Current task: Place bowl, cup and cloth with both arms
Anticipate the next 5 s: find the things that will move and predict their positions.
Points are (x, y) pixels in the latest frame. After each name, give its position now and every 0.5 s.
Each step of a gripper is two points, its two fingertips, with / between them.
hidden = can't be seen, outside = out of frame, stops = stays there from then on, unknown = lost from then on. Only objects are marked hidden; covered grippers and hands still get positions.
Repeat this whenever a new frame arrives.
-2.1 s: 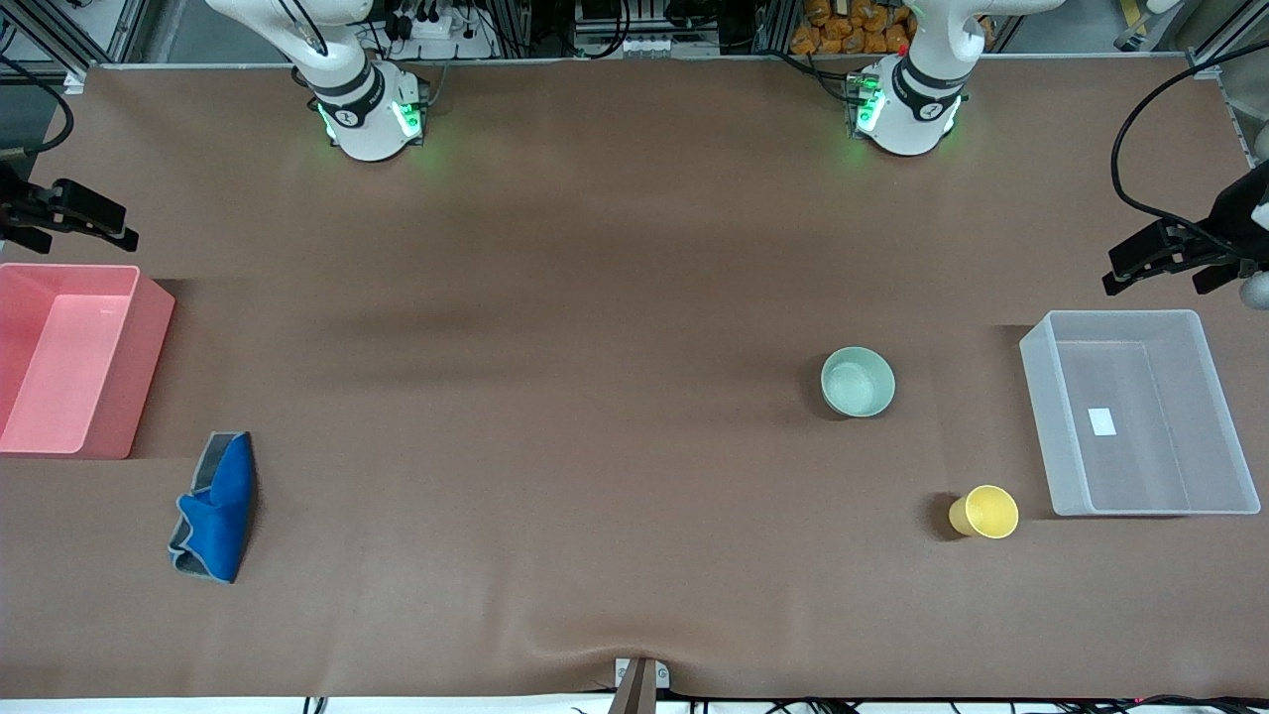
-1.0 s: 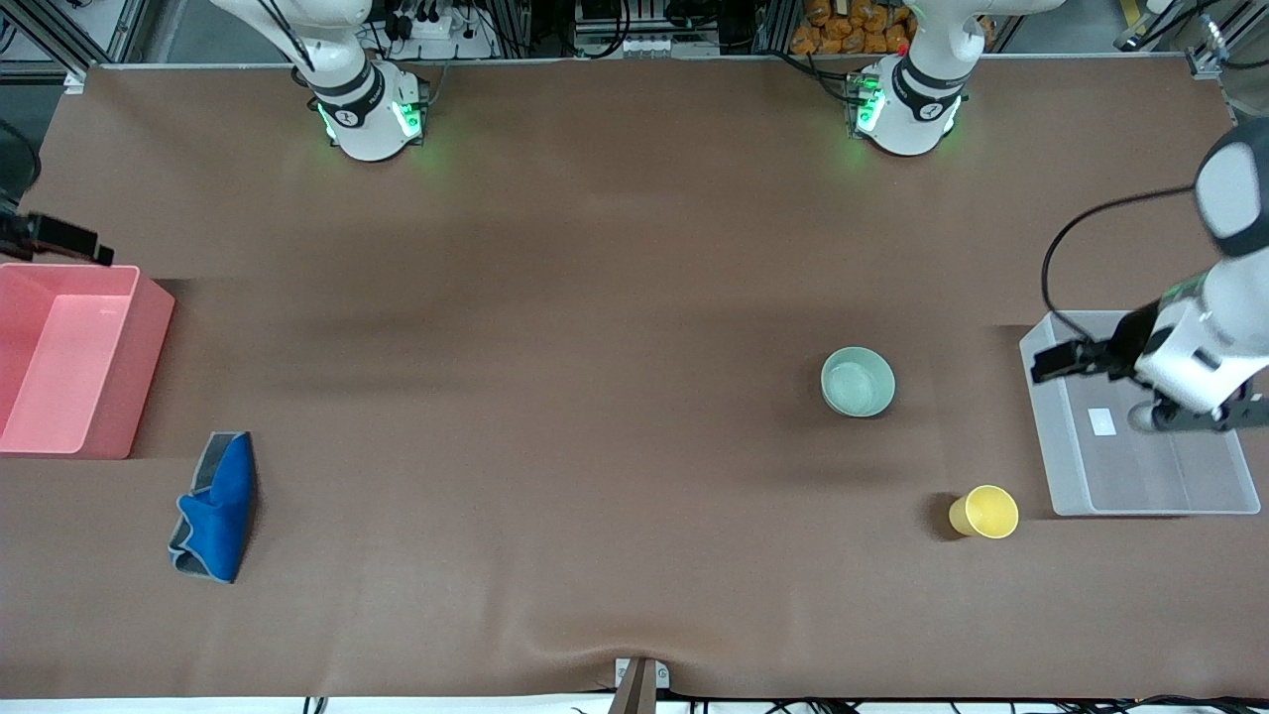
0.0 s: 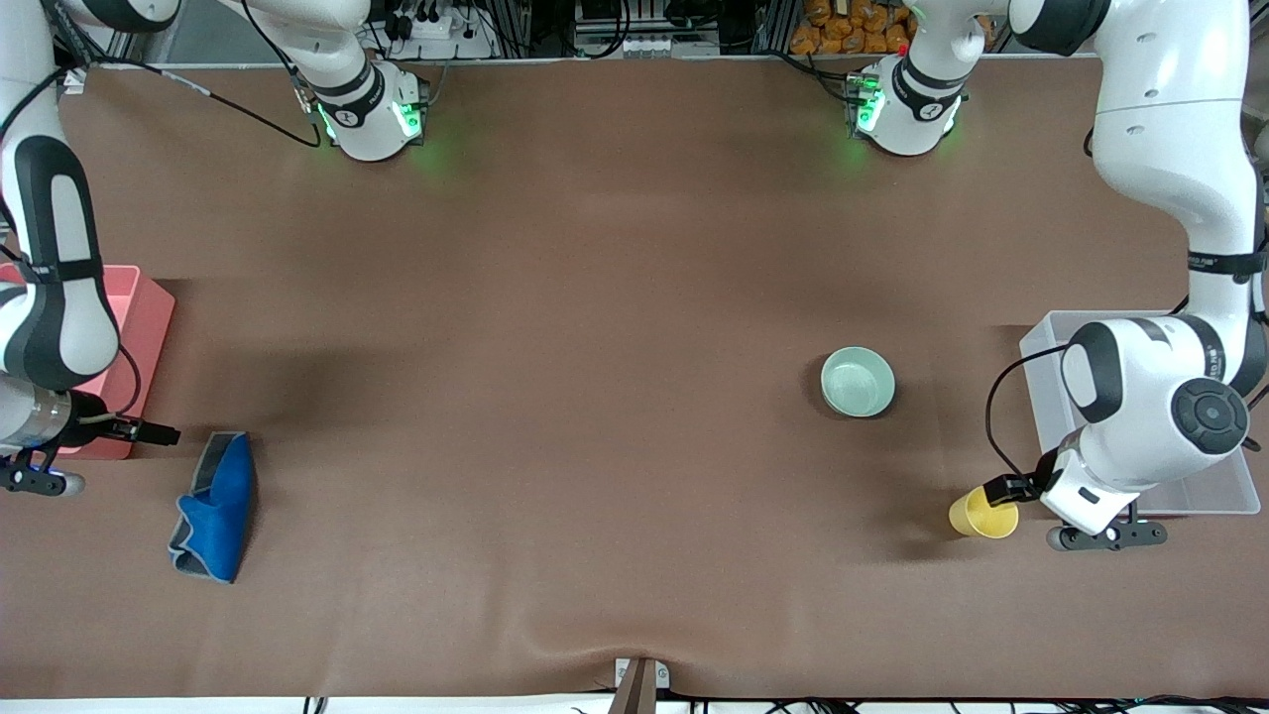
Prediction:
yellow cup: (983, 512) (983, 512) (1000, 517) (1059, 492) (1121, 464) (1136, 463) (1116, 470) hidden hidden hidden (1112, 470)
blue cloth: (214, 508) (214, 508) (214, 508) (214, 508) (214, 508) (214, 508) (217, 501) (209, 475) (196, 442) (183, 410) (162, 363)
robot's left gripper: (993, 500)/(1047, 496) (992, 508)/(1021, 506) (1023, 517)/(1025, 517) (1148, 466)/(1150, 465) (1168, 453)/(1170, 453) (1166, 464)/(1168, 464) (1132, 472)/(1134, 472) (1116, 475)/(1140, 474) (1119, 463)/(1182, 464) (1005, 447)/(1065, 440) (929, 407)/(983, 401)
robot's right gripper: (120, 427)/(174, 437) (138, 466)/(189, 476) (173, 494)/(220, 506) (182, 502)/(228, 515) (201, 505)/(231, 515) (217, 511)/(220, 512) (220, 501)/(223, 502) (205, 479)/(208, 481) (175, 445)/(178, 446) (143, 400)/(146, 401) (120, 352)/(123, 353)

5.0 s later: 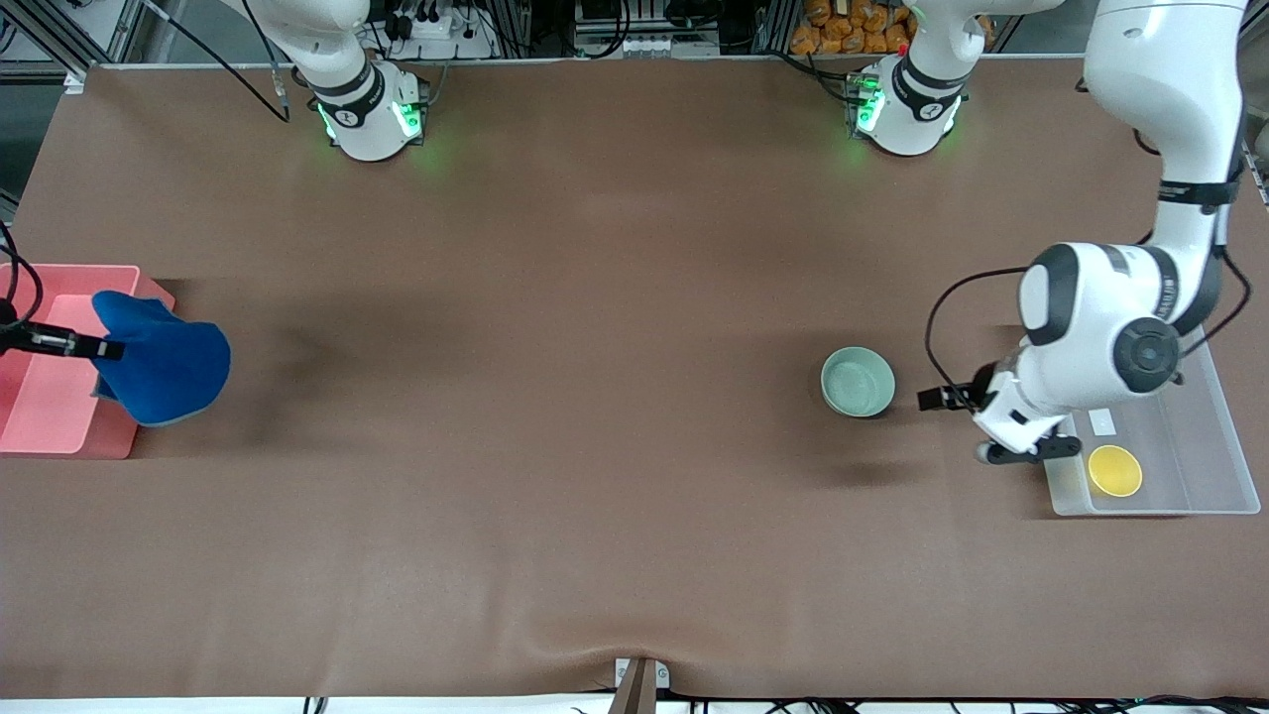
pale green bowl: (857, 383) (857, 383) (857, 383) (876, 390) (944, 404) (1050, 391) (1137, 363) (1137, 370) (1115, 383) (1106, 389) (1106, 389)
blue cloth: (161, 361) (140, 323) (89, 318) (56, 314) (48, 311) (51, 308) (68, 313) (77, 333) (76, 348) (79, 363) (79, 363)
robot's left gripper: (926, 405)/(980, 399) (891, 388)/(938, 382) (878, 384)/(902, 379) (885, 384)/(886, 384) (938, 401)/(939, 400) (1094, 384)/(1096, 384) (1182, 361)/(1183, 361) (1179, 372)/(1180, 372) (1144, 387)/(1145, 387) (1136, 408)/(1171, 413) (1145, 409)/(1213, 417)
robot's right gripper: (119, 351)/(122, 351) (98, 310)/(102, 311) (47, 306)/(52, 307) (8, 305)/(13, 305) outside/(3, 294) (8, 292)/(12, 290) (26, 298)/(30, 296) (35, 323)/(53, 317) (0, 348)/(56, 326) (29, 386)/(90, 363) (81, 387)/(149, 375)

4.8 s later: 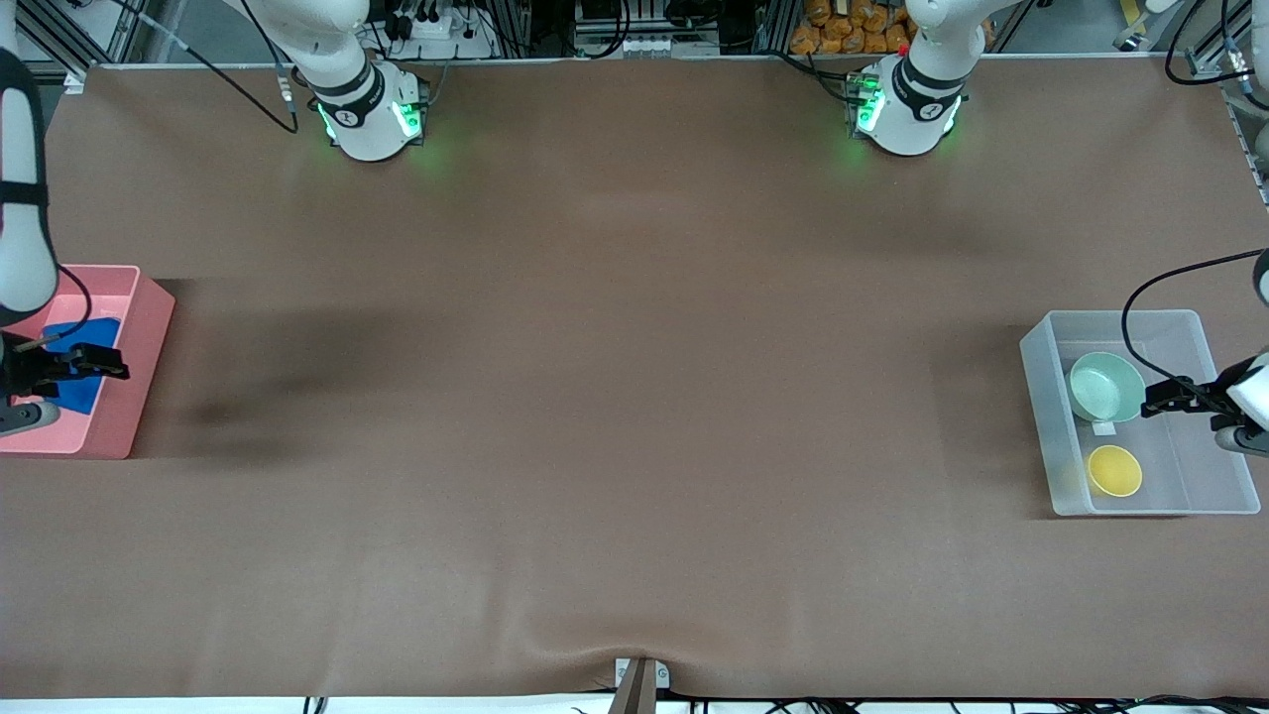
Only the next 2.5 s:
robot's left gripper: (1146, 413)/(1210, 424) (1105, 396)/(1176, 399) (1083, 366)/(1158, 359) (1120, 302)/(1202, 294) (1119, 303)/(1199, 296) (1110, 299)/(1190, 294)
robot's right gripper: (59, 390)/(124, 373) (133, 375)/(203, 372) (106, 315)/(181, 319) (47, 249)/(122, 249) (79, 244)/(154, 247) (62, 234)/(139, 239)

